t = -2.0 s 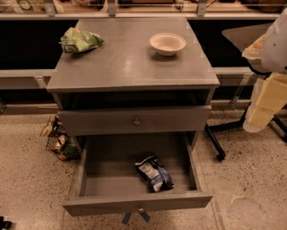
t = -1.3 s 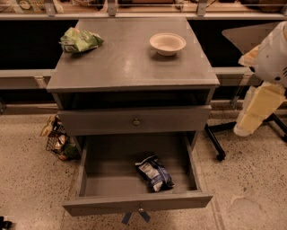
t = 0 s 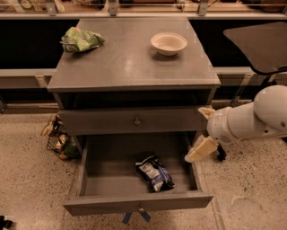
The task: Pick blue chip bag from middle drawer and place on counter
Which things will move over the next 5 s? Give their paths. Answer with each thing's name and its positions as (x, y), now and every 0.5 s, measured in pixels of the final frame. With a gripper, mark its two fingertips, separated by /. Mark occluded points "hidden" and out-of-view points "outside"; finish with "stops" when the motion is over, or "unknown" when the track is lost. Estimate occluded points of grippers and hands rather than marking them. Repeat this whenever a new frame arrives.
blue chip bag: (155, 173) (155, 173) (155, 173) (155, 173) (155, 173) (155, 173) (155, 173) (155, 173) (155, 173) (154, 171) (156, 168)
robot gripper: (187, 159)/(199, 110) (181, 167)/(192, 120) (181, 170)/(192, 124) (179, 175)/(191, 133) (174, 178)/(187, 140) (165, 178)/(183, 145) (157, 179)/(178, 150) (151, 181)/(171, 154) (150, 183)/(167, 159) (153, 179)/(163, 163) (157, 173)/(163, 163)

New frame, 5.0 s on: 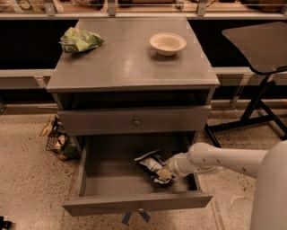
blue chip bag: (156, 168) (156, 159) (156, 153) (165, 136) (178, 112) (172, 86) (158, 64) (147, 59) (135, 53) (129, 54) (128, 56)
robot gripper: (157, 173)/(163, 163) (162, 166)/(165, 154) (165, 162)/(167, 147) (175, 147)/(179, 129) (190, 124)/(195, 104) (185, 98)/(189, 78) (170, 74)/(173, 56) (158, 68)/(162, 51) (146, 62)/(152, 47) (139, 62)/(144, 46) (134, 65)/(141, 46)

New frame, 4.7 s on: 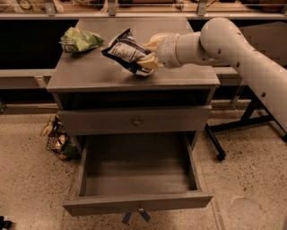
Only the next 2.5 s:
blue chip bag: (128, 54) (127, 57) (126, 61) (125, 64) stops
robot gripper: (137, 62)/(143, 47) (132, 66)/(140, 46) (131, 75)/(143, 40) (128, 80)/(147, 31) (129, 64)/(158, 20) (144, 46)/(185, 9)

